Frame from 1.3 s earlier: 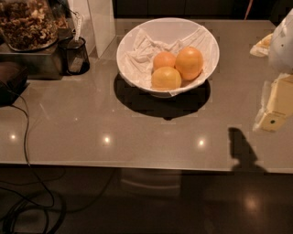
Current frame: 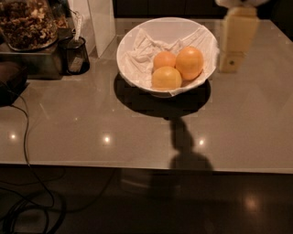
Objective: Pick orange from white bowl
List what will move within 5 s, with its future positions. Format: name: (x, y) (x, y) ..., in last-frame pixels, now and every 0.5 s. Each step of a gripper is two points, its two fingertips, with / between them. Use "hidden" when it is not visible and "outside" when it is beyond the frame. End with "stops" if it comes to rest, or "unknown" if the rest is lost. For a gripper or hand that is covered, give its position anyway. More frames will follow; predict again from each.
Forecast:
robot gripper: (227, 71)/(224, 10) (225, 57)/(222, 6) (223, 43)/(220, 3) (220, 33)/(218, 0) (217, 32)/(216, 0) (213, 53)/(208, 15) (208, 74)/(200, 30) (203, 72)/(198, 29) (197, 65)/(194, 39) (191, 73)/(189, 47) (188, 78)/(187, 52)

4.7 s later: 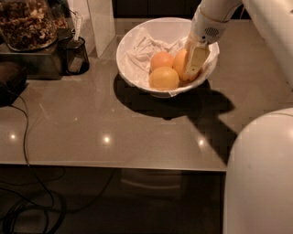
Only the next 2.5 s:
large orange: (186, 64) (185, 65) (185, 66) (184, 65) (195, 58) (206, 53)
robot gripper: (189, 76)/(187, 50) (187, 79)/(186, 53) (186, 82)/(186, 56) (185, 82)/(185, 56) (196, 78)/(195, 45) (206, 75)/(203, 36)

